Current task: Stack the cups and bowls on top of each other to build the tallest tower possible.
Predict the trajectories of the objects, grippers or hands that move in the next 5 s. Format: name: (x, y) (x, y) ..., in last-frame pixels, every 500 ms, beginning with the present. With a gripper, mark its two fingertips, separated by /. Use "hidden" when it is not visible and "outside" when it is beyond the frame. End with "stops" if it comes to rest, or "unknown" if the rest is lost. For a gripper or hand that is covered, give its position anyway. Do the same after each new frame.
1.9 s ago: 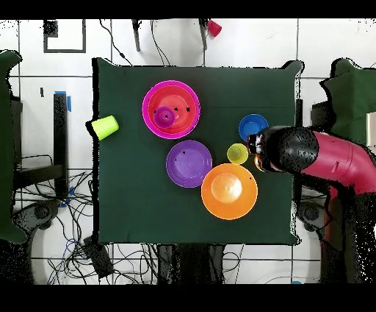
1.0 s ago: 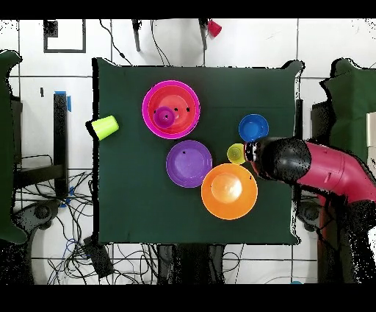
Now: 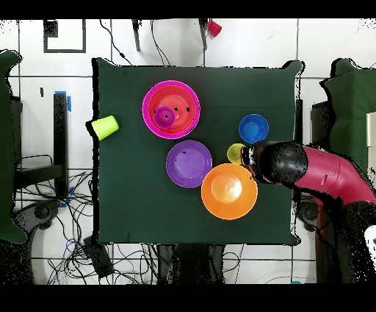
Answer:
yellow cup: (237, 154) (237, 154) (237, 154) (237, 154) (237, 154) (237, 154) (234, 158) (233, 161) (235, 155) (219, 144) (193, 137)
orange bowl: (229, 191) (229, 191) (229, 191) (229, 191) (229, 191) (229, 191) (230, 207) (231, 215) stops
gripper: (252, 152)/(265, 151) (253, 156)/(265, 155) (247, 156)/(258, 155) (241, 155)/(252, 155) (237, 157)/(248, 157) (235, 158)/(245, 159) (241, 158)/(241, 158) (241, 158)/(241, 158) (246, 151)/(246, 151) (234, 140)/(234, 140) (209, 132)/(209, 132)

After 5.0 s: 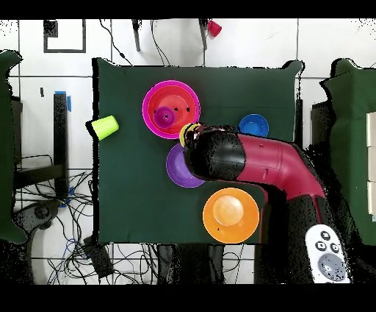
yellow cup: (193, 137) (177, 140) (178, 142) (175, 136) (164, 128) (151, 120) (153, 118) (162, 119) (176, 122) (181, 122) (176, 122)
gripper: (209, 132)/(209, 132) (194, 136)/(194, 136) (194, 140)/(194, 140) (193, 134)/(193, 134) (182, 122)/(182, 122) (171, 114)/(171, 114) (169, 113)/(169, 113) (173, 117)/(173, 117) (190, 124)/(190, 124) (194, 124)/(194, 124) (189, 122)/(189, 122)

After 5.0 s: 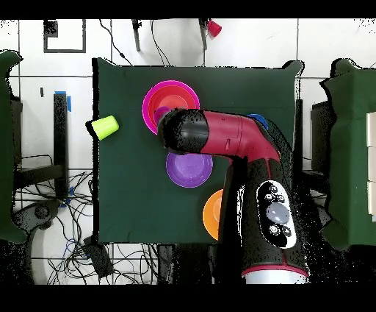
yellow cup: (176, 122) (169, 119) (164, 122) (164, 124) (166, 125) (166, 125) (157, 125) (146, 121) (149, 112) (153, 110) (158, 109)
gripper: (189, 122)/(189, 122) (185, 117)/(185, 117) (181, 120)/(181, 120) (178, 123)/(178, 123) (180, 125)/(180, 125) (180, 125)/(180, 125) (168, 125)/(168, 125) (155, 115)/(155, 115) (157, 106)/(157, 106) (163, 110)/(163, 110) (170, 106)/(170, 106)

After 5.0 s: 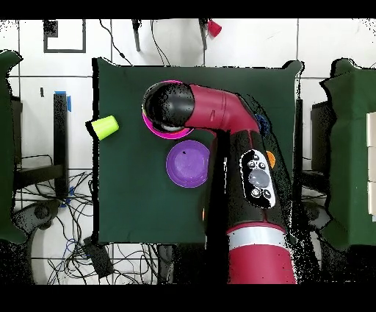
yellow cup: (158, 109) (160, 108) (161, 108) (162, 109) (163, 111) (166, 114) (166, 114) (164, 110) (162, 107) stops
gripper: (169, 108)/(169, 108) (174, 105)/(174, 105) (175, 106)/(175, 106) (175, 107)/(175, 107) (175, 110)/(175, 110) (178, 113)/(178, 113) (180, 115)/(180, 115) (177, 110)/(177, 110) (174, 106)/(174, 106) stops

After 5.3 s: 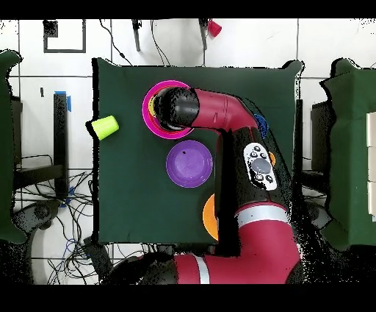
yellow cup: (161, 107) (161, 108) (159, 111) (158, 110) (159, 105) (159, 104) (159, 104) (159, 104) (161, 104) (165, 107) (169, 110)
gripper: (173, 105)/(173, 105) (172, 106)/(172, 106) (172, 110)/(172, 110) (170, 108)/(170, 108) (171, 102)/(171, 102) (171, 102)/(171, 102) (171, 102)/(171, 102) (171, 103)/(171, 103) (173, 103)/(173, 103) (178, 106)/(178, 106) (182, 109)/(182, 109)

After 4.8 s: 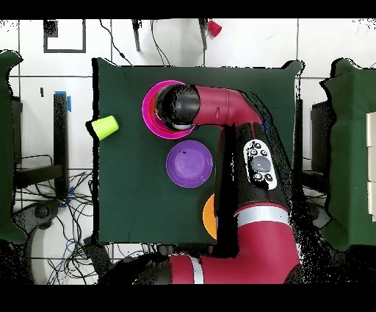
yellow cup: (167, 109) (170, 111) (171, 111) (171, 113) (171, 114) (170, 115) (167, 116) (164, 118) (158, 118) (155, 116) (154, 117)
gripper: (181, 109)/(181, 109) (181, 109)/(181, 109) (182, 109)/(182, 109) (184, 111)/(184, 111) (184, 113)/(184, 113) (183, 112)/(183, 112) (180, 114)/(180, 114) (176, 118)/(176, 118) (170, 118)/(170, 118) (166, 115)/(166, 115) (165, 116)/(165, 116)

